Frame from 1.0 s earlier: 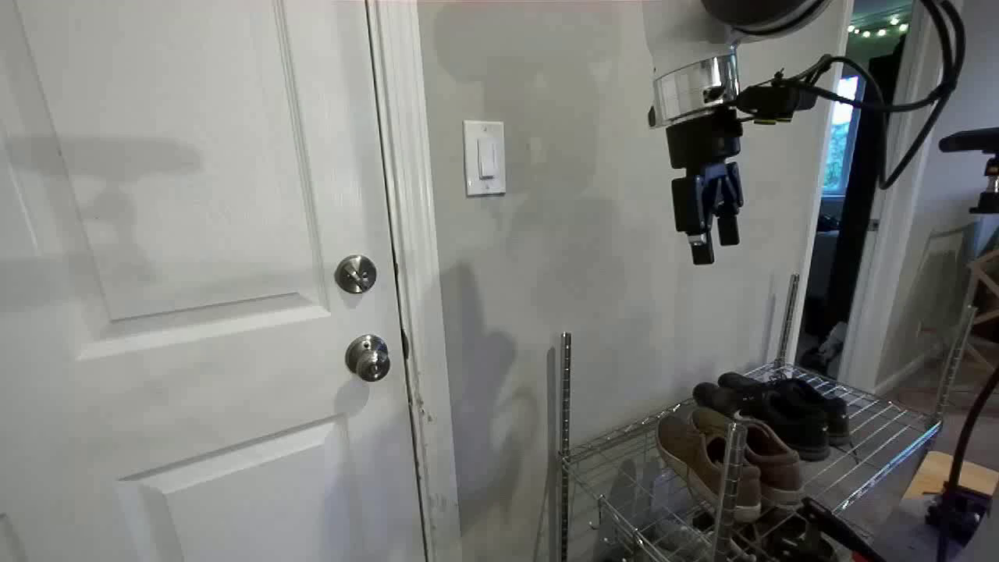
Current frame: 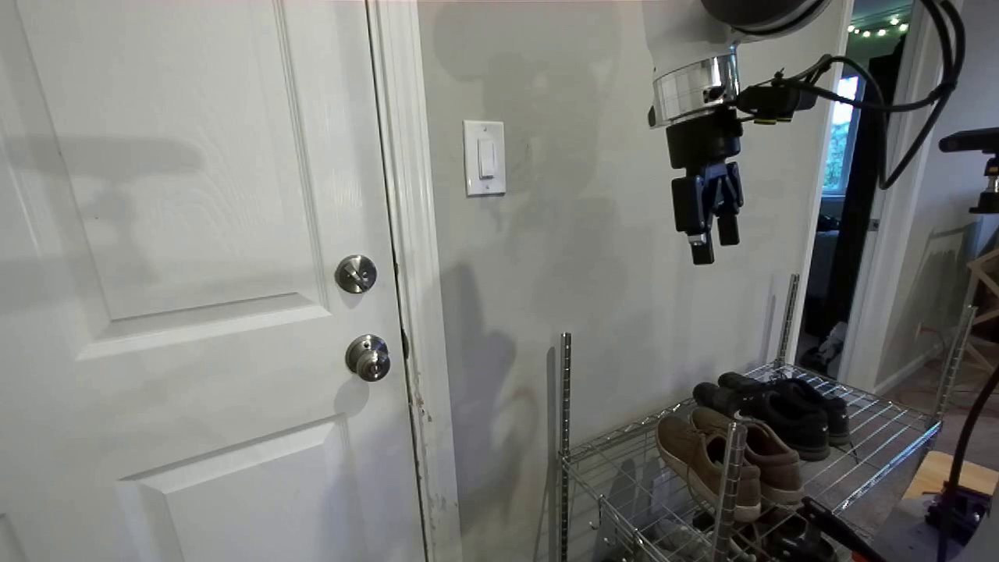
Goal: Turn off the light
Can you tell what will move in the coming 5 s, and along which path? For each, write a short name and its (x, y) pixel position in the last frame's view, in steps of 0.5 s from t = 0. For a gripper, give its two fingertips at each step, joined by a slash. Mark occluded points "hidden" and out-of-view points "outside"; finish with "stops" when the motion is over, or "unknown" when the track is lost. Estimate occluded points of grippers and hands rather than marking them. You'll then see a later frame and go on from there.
gripper: (730, 244)/(705, 263) (730, 244)/(705, 263) (730, 245)/(705, 263) (725, 253)/(703, 274) (665, 239)/(645, 266) (607, 200)/(582, 229) (587, 168)/(553, 195) (586, 168)/(552, 195) (582, 171)/(553, 195) (533, 160)/(520, 172) (520, 157)/(518, 158)

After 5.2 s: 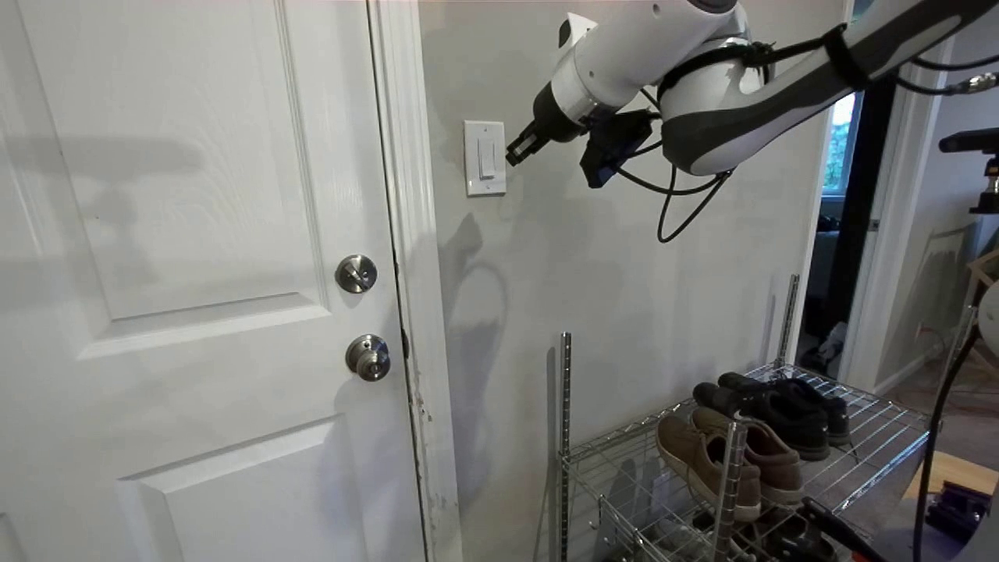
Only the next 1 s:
gripper: (514, 157)/(512, 159) (498, 164)/(496, 166) (496, 169)/(494, 171)

